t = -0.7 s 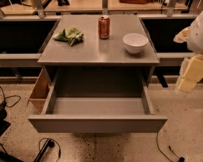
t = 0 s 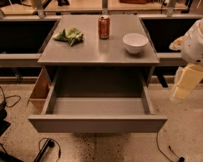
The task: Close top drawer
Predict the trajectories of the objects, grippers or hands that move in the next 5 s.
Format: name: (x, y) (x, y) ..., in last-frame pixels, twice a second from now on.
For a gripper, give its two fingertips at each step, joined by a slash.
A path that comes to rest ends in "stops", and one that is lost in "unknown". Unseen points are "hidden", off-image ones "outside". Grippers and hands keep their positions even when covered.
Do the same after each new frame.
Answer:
gray top drawer: (98, 99) (98, 99) (98, 99) (98, 99) (98, 99) (98, 99) (98, 96) (98, 91) (98, 84) (98, 79) (98, 75)
robot gripper with yellow fingers: (170, 47)/(175, 101) (162, 80)/(161, 114) (153, 104)/(150, 125) (143, 123)/(141, 135) (133, 141)/(132, 144) (130, 137)/(129, 140) (126, 128)/(125, 131) (123, 123)/(122, 125) (123, 117)/(122, 119) (120, 104)/(120, 107) (117, 93)/(116, 96)

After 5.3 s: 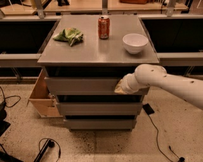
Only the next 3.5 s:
robot gripper with yellow fingers: (116, 89)/(115, 91) (115, 86)/(114, 89) (115, 85)/(114, 89) (118, 87)/(117, 98) (127, 97)/(125, 103) (140, 97)/(140, 106) (141, 99)/(141, 111) (141, 100)/(141, 113)

